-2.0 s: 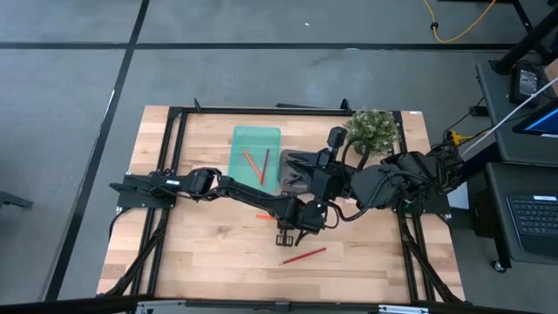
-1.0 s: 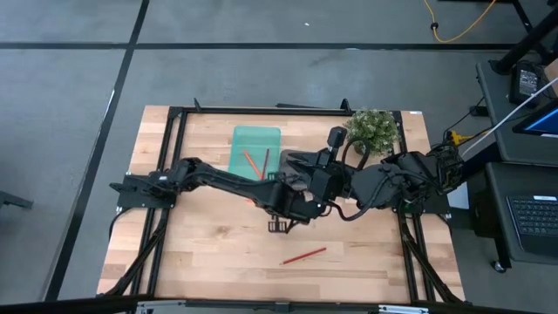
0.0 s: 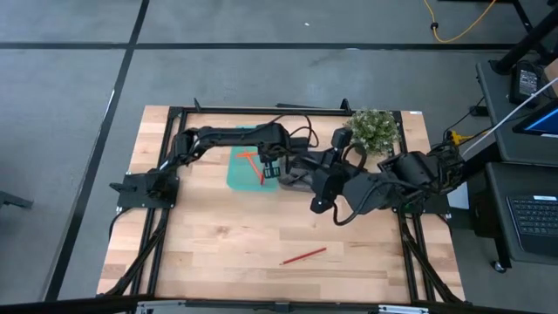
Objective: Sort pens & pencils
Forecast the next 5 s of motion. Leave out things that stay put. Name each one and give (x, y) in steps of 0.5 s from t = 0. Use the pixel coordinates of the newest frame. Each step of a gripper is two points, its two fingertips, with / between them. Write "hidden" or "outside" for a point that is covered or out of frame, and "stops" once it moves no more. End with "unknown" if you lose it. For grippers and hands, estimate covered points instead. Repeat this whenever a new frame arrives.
robot's left gripper: (265, 154)/(265, 154) (260, 151)/(261, 152) (263, 150)/(263, 150) (261, 150)/(261, 151) (262, 151)/(262, 151) (266, 152)/(266, 153) (267, 148)/(267, 148) (260, 156)/(261, 157) (263, 154)/(266, 157) (268, 175)/(270, 179) (276, 233)/(276, 238)
robot's right gripper: (297, 158)/(299, 152) (299, 158)/(300, 152) (296, 158)/(297, 152) (296, 158)/(297, 152) (296, 158)/(297, 152) (293, 154)/(294, 149) (291, 153)/(293, 148) (292, 154)/(293, 148) (292, 154)/(293, 148) (294, 145)/(295, 139) (284, 141)/(286, 135)

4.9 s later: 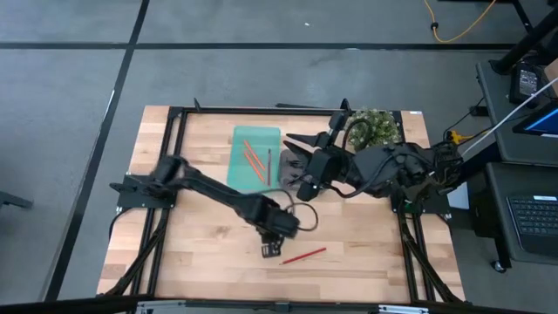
red pencil: (303, 256) (303, 256) (303, 256) (303, 256) (303, 256) (303, 256) (303, 255) (301, 253) (296, 249) (290, 245) hidden
robot's left gripper: (274, 231)/(274, 237) (295, 244)/(296, 249) (293, 255)/(294, 260) (292, 252)/(293, 257) (296, 250)/(297, 256) (297, 254)/(298, 259) (297, 260)/(298, 265) (295, 257)/(296, 263) (293, 256)/(293, 257) (287, 242)/(287, 242) (276, 230)/(276, 230)
robot's right gripper: (284, 141)/(286, 135) (285, 144)/(287, 137) (284, 144)/(287, 138) (285, 146)/(287, 140) (285, 149)/(287, 142) (285, 149)/(287, 143) (285, 150)/(287, 144) stops

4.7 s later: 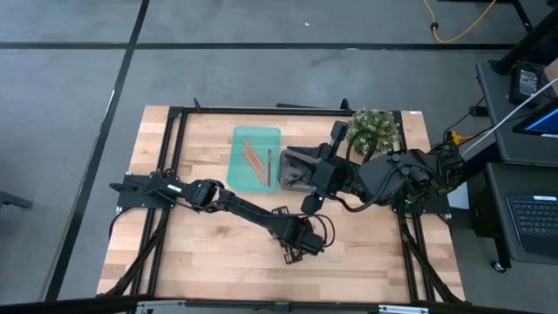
red pencil: (289, 243) hidden hidden hidden hidden (245, 172) (237, 163) (236, 159) stops
robot's left gripper: (284, 235)/(284, 236) (276, 231)/(276, 231) (278, 236)/(278, 236) (278, 235)/(278, 235) (277, 223)/(277, 223) (257, 183)/(257, 183) (246, 167)/(246, 167) (250, 176)/(250, 176) (242, 203)/(242, 203) (236, 184)/(236, 184) (225, 180)/(225, 180)
robot's right gripper: (285, 154)/(287, 148) (285, 155)/(288, 148) (285, 154)/(288, 148) (285, 154)/(288, 148) (285, 154)/(287, 148) (293, 158)/(295, 152) (296, 157)/(298, 151) (297, 158)/(299, 151) (308, 161)/(309, 156) (326, 163)/(328, 158) (337, 168)/(339, 163)

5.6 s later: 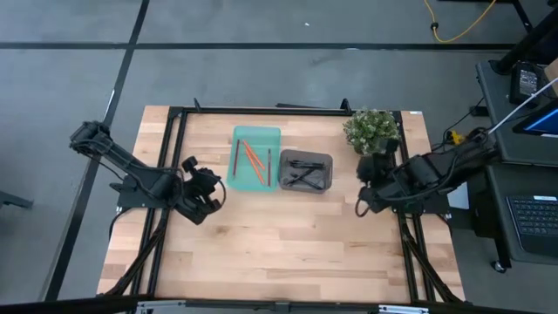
robot's left gripper: (220, 178)/(220, 178) (217, 175)/(217, 175) (217, 176)/(217, 176) (223, 180)/(223, 180) (227, 185)/(227, 185) (242, 198)/(242, 198) (249, 187)/(249, 187) (239, 182)/(239, 182) (239, 180)/(239, 180) (239, 180)/(239, 180) (228, 169)/(228, 169)
robot's right gripper: (359, 162)/(360, 158) (383, 160)/(385, 156) (387, 162)/(389, 159) (390, 158)/(392, 156) (378, 145)/(380, 142) (358, 182)/(358, 178) (358, 186)/(358, 182) stops

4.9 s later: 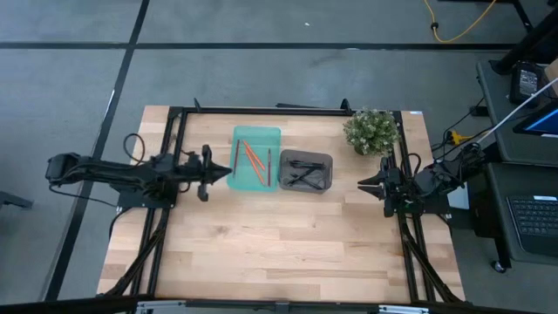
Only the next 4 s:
robot's left gripper: (232, 172)/(232, 172) (216, 162)/(216, 162) stops

